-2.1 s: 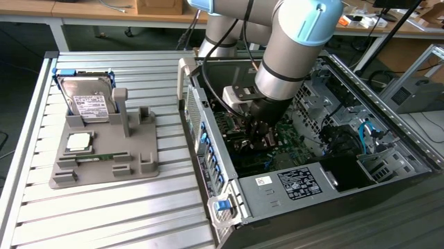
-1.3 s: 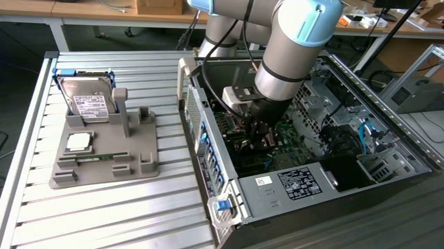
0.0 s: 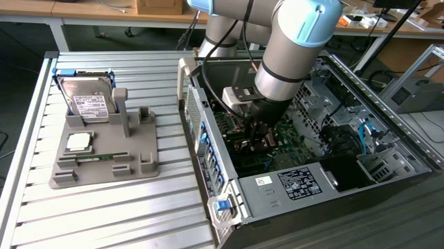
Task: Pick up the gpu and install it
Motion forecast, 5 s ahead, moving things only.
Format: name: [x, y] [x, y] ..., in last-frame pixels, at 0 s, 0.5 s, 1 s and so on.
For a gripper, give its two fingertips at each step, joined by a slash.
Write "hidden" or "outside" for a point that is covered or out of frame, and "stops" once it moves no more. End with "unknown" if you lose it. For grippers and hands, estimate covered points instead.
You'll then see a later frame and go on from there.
robot gripper: [250, 152]/[247, 143] [250, 153]/[246, 141] [250, 151]/[247, 140] [250, 145]/[247, 134] [248, 137]/[246, 127] [248, 135]/[246, 125] [255, 135]/[252, 125] [262, 136]/[258, 125] [266, 136]/[263, 125] stops

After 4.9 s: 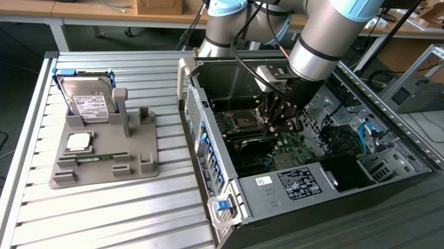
robot gripper: [267, 136]/[264, 125] [261, 137]/[258, 126] [255, 138]/[251, 128] [248, 140]/[245, 130] [246, 141]/[243, 130] [245, 141]/[243, 131] [245, 142]/[242, 131] [243, 142]/[241, 132] [242, 143]/[239, 133] [239, 144]/[237, 133] [237, 144]/[235, 134]

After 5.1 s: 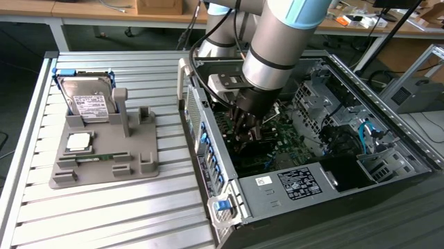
robot gripper: [237, 145]/[234, 134] [236, 145]/[234, 135] [235, 146]/[233, 136] [234, 147]/[232, 136] [234, 147]/[232, 136] [234, 147]/[232, 136] [234, 146]/[232, 136] [234, 144]/[232, 134] [238, 143]/[236, 133] [242, 142]/[239, 132] [245, 142]/[243, 131]

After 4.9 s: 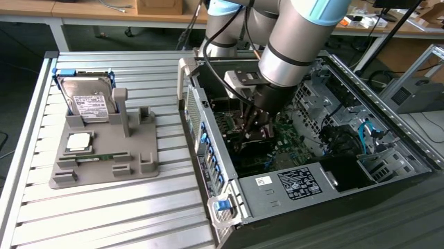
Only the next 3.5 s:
robot gripper: [245, 142]/[242, 131] [247, 141]/[245, 131] [250, 141]/[247, 130] [252, 140]/[248, 130] [259, 139]/[255, 129] [266, 138]/[262, 128] [273, 138]/[269, 127] [277, 137]/[273, 127]

